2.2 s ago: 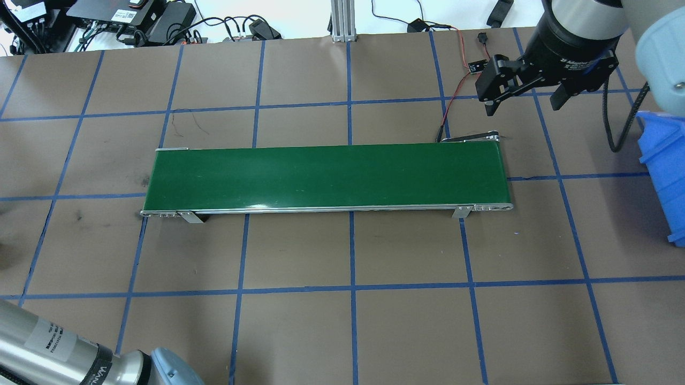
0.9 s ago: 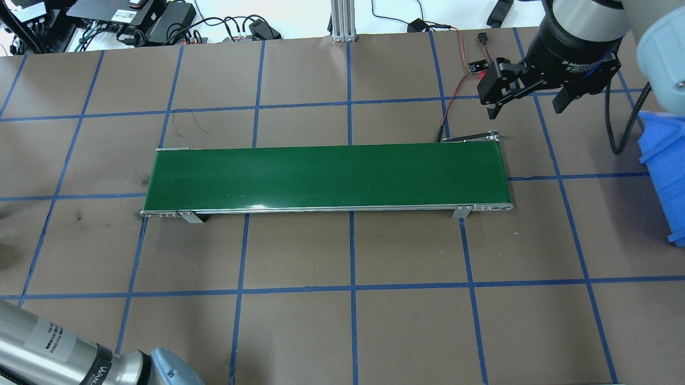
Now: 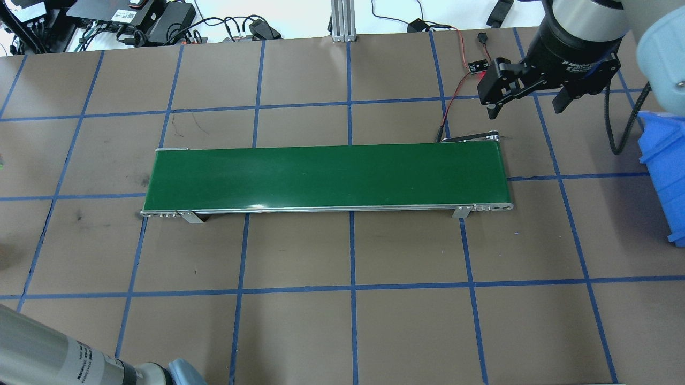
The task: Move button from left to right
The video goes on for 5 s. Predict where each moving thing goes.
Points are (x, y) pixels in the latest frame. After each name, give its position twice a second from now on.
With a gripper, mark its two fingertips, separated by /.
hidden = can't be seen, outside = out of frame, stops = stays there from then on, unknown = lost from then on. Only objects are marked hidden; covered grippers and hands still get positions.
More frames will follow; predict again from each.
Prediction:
green push button with white body: hidden (42, 145) (120, 146) (172, 154) (193, 167) (195, 173) (207, 175) (227, 176) (252, 175) (275, 175) (298, 174)
left gripper: outside outside (110, 150)/(124, 137) (166, 159)/(176, 147) (187, 172)/(198, 159) (189, 179)/(200, 166) (174, 187)/(190, 165) (150, 197)/(174, 162) (148, 187)/(178, 153) (139, 155)/(183, 126) (124, 129)/(186, 111)
right gripper: (492, 119)/(558, 112) (493, 119)/(558, 112) (493, 119)/(558, 111) (493, 119)/(558, 112) (493, 120)/(558, 112) (493, 120)/(558, 112) (493, 120)/(558, 112) (492, 120)/(556, 112) (475, 122)/(533, 116) (457, 141)/(507, 136) (453, 167)/(501, 163)

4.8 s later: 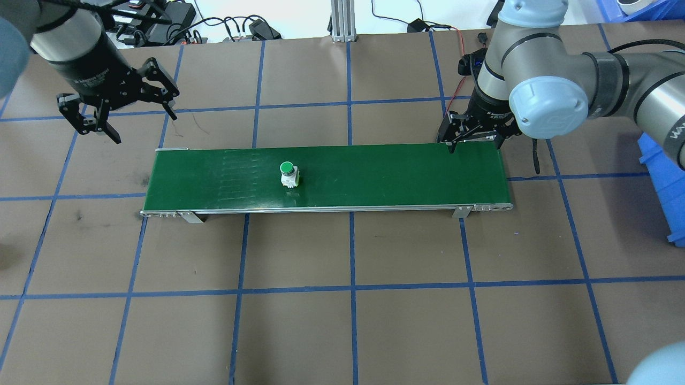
green push button with white body: (289, 174) (313, 174) (336, 173) (360, 173) (383, 172) (408, 172) (433, 171) (452, 171) (490, 140) (585, 112) hidden
left gripper: (119, 142)/(174, 119) (134, 108)/(204, 98) (120, 87)/(193, 92) (124, 79)/(197, 83) (143, 84)/(214, 86) (153, 88)/(222, 88) stops
right gripper: (451, 152)/(499, 148) (456, 194)/(504, 189) (454, 186)/(502, 182) (441, 153)/(487, 153) (421, 140)/(466, 151) (409, 147)/(453, 163) (415, 162)/(456, 174) (437, 167)/(466, 170) (479, 136)/(503, 132) (572, 111)/(598, 104) outside

